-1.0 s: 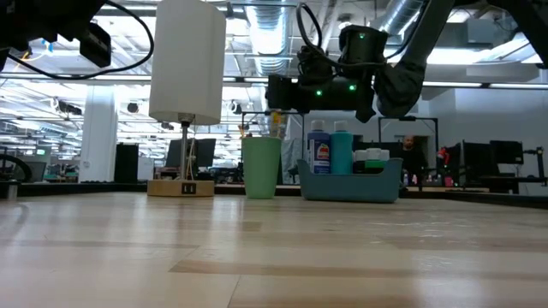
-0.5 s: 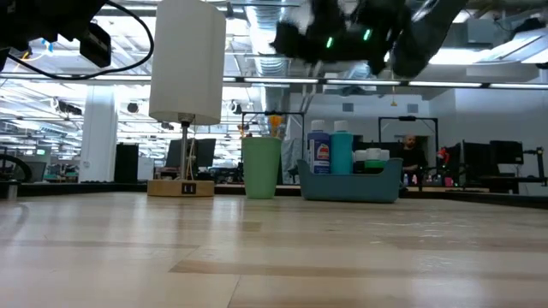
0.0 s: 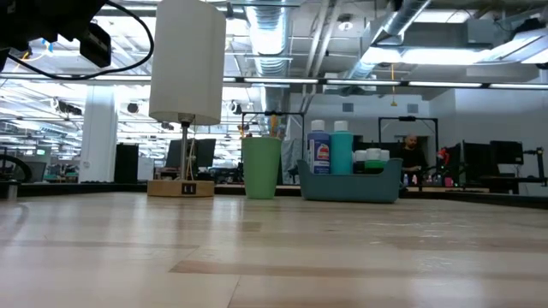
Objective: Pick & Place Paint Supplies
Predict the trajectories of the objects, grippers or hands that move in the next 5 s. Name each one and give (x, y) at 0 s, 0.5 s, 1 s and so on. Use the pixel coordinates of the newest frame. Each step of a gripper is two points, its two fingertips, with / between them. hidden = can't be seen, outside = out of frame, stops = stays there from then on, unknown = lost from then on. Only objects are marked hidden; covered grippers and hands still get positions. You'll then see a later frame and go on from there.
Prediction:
robot's left gripper: outside outside outside outside outside outside (101, 35)/(100, 34) (109, 52)/(108, 51) stops
robot's right gripper: outside (429, 12)/(429, 16) (426, 37)/(426, 38) (424, 65)/(424, 65) (424, 62)/(424, 62) (421, 69)/(421, 69) (428, 69)/(428, 69) (428, 75)/(428, 75) stops

